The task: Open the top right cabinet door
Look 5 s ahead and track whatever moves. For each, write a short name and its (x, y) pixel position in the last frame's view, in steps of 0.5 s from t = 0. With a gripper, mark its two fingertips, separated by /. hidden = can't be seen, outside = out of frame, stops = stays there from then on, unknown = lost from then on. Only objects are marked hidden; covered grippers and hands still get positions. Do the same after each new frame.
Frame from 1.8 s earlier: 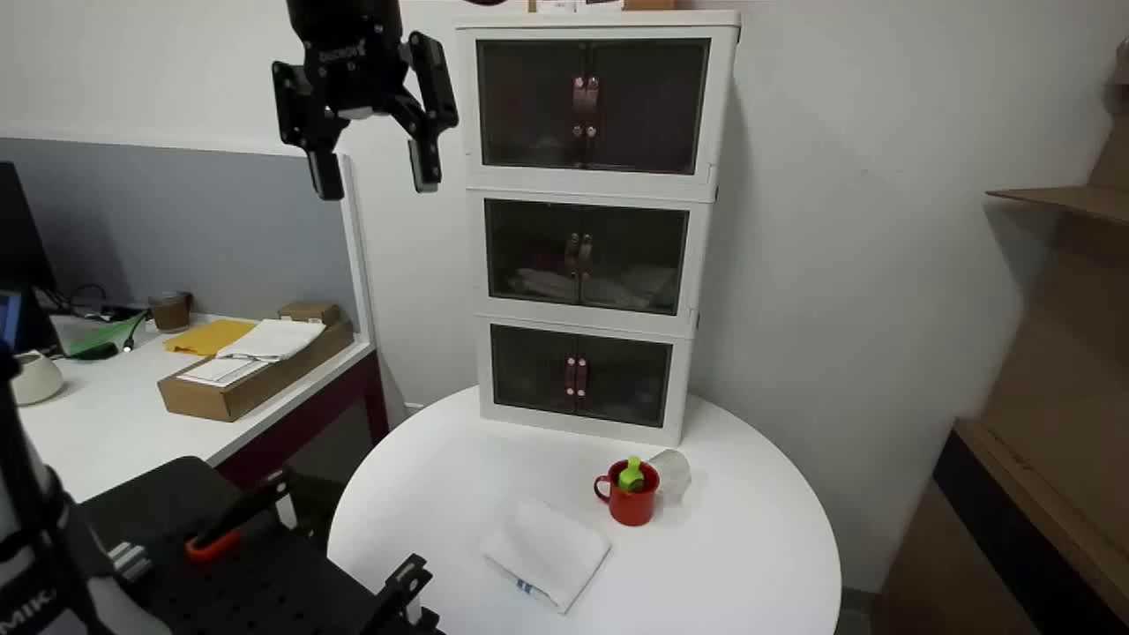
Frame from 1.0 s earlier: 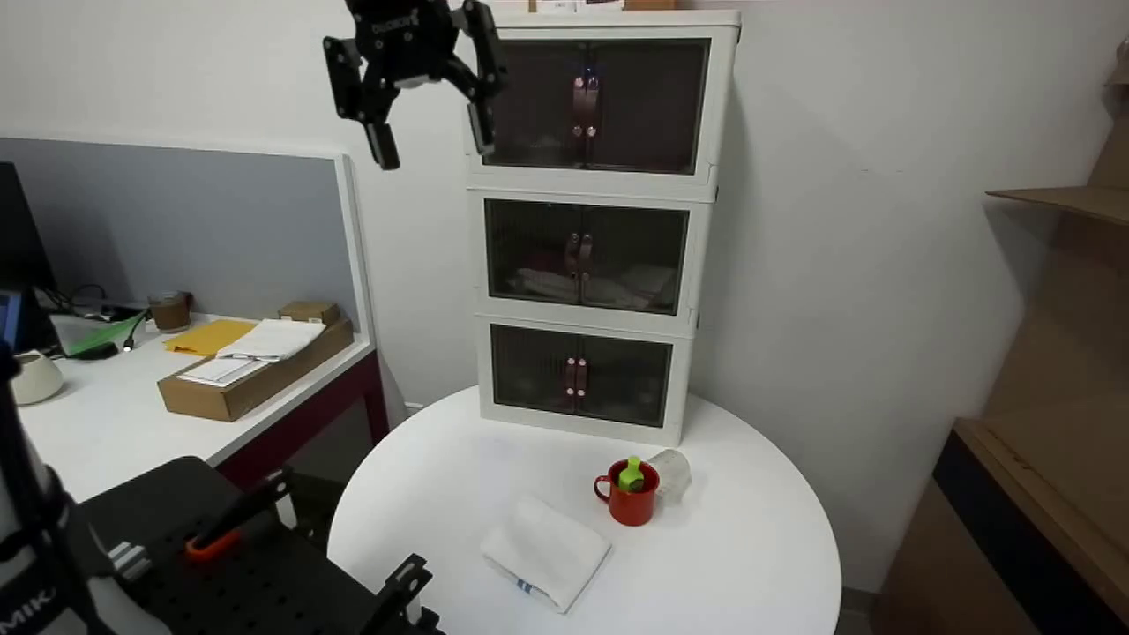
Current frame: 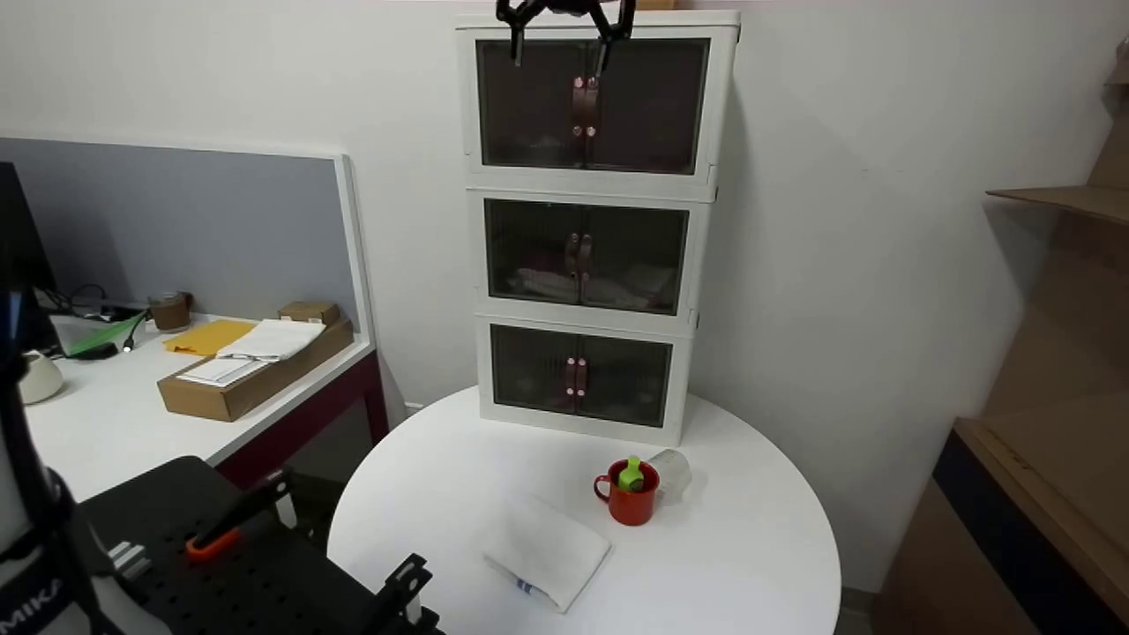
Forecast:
gripper: (596, 74)/(524, 66) (587, 80)/(519, 66) (552, 54)/(490, 36) (569, 87)/(524, 68) (595, 95)/(556, 80) (593, 115)/(558, 103) (609, 118)/(573, 108) (593, 118)/(558, 107) (592, 119)/(559, 109) (588, 120)/(567, 115) (582, 119)/(579, 118)

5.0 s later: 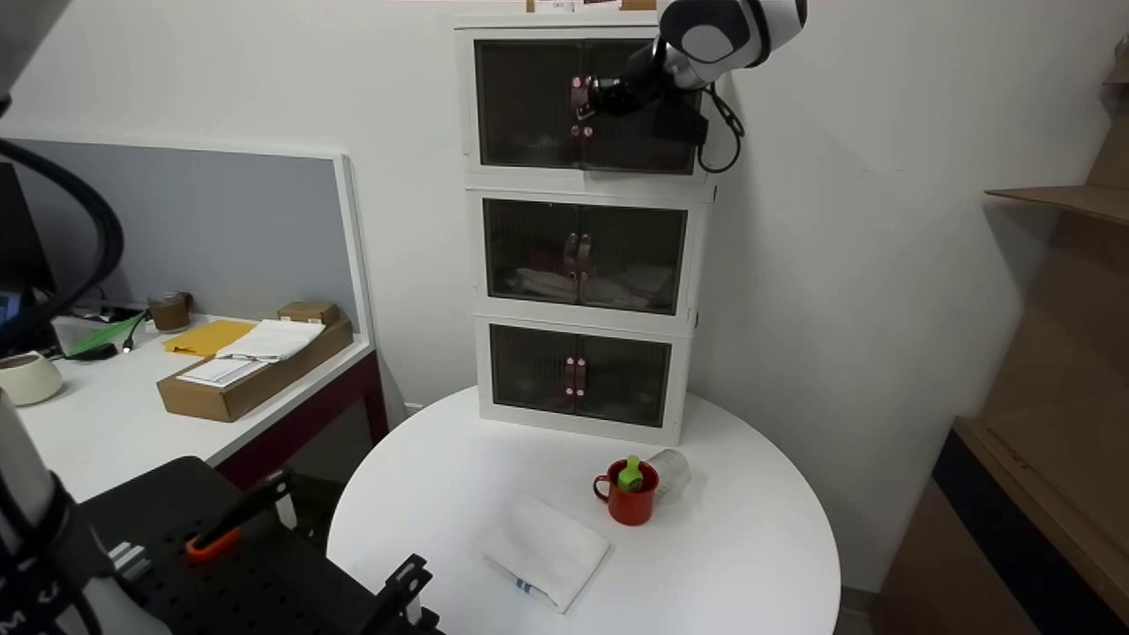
gripper: (582, 119)/(579, 118) (584, 118)/(581, 117) (593, 117)/(587, 115) (628, 78)/(596, 68) (648, 22)/outside outside outside outside outside outside outside

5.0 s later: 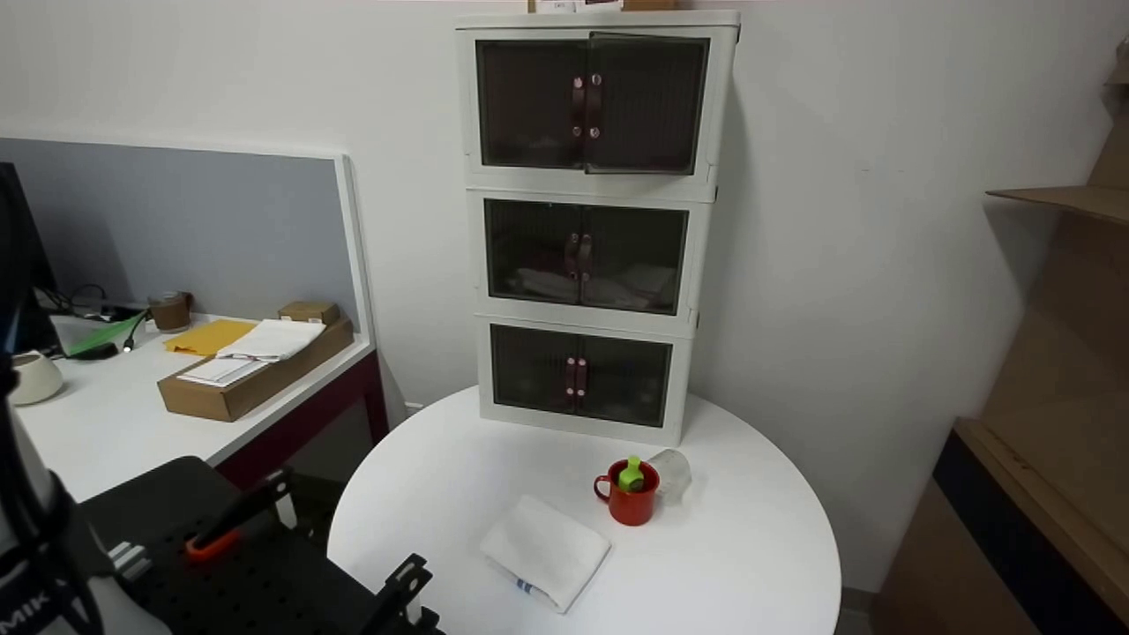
dark translucent cabinet door: (646, 104) (646, 104) (646, 104) (648, 104) (654, 104) (660, 103) (667, 103) (674, 102) (683, 102) (692, 102) (713, 104)
gripper: outside outside (648, 30)/(621, 12) (647, 73)/(622, 54) (666, 65)/(639, 48) outside outside outside (627, 22)/(581, 5) (652, 69)/(602, 58) (698, 76)/(642, 70)

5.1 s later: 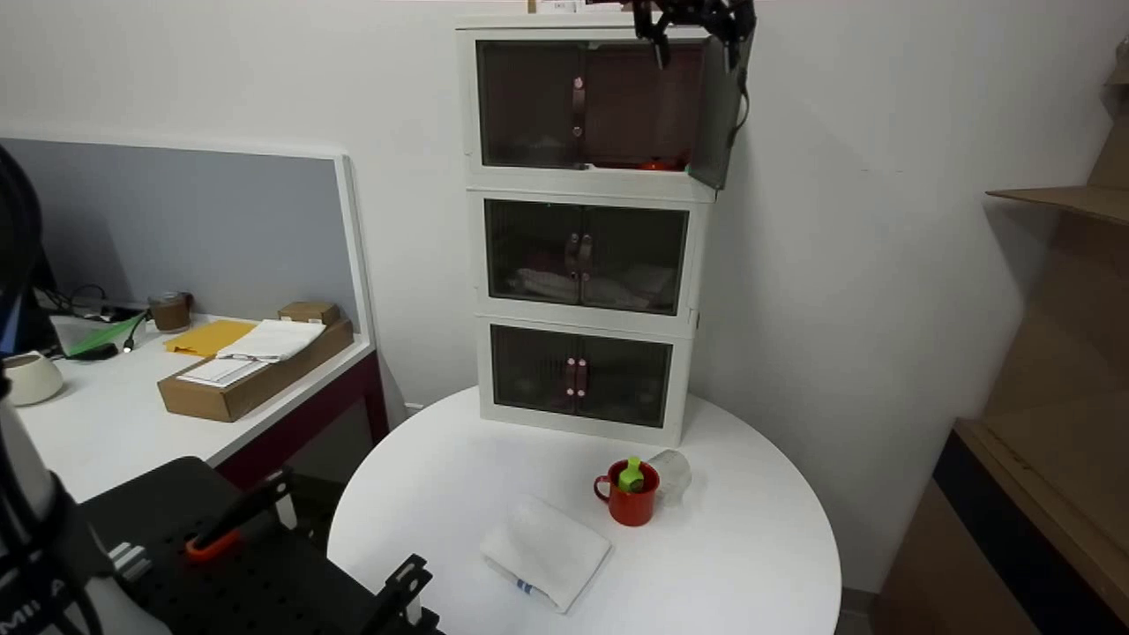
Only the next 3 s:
gripper: (730, 67)/(669, 65) (779, 52)/(712, 57) (713, 6)/(651, 13) outside (544, 9)/outside (533, 120)/(485, 90) (552, 197)/(500, 171)

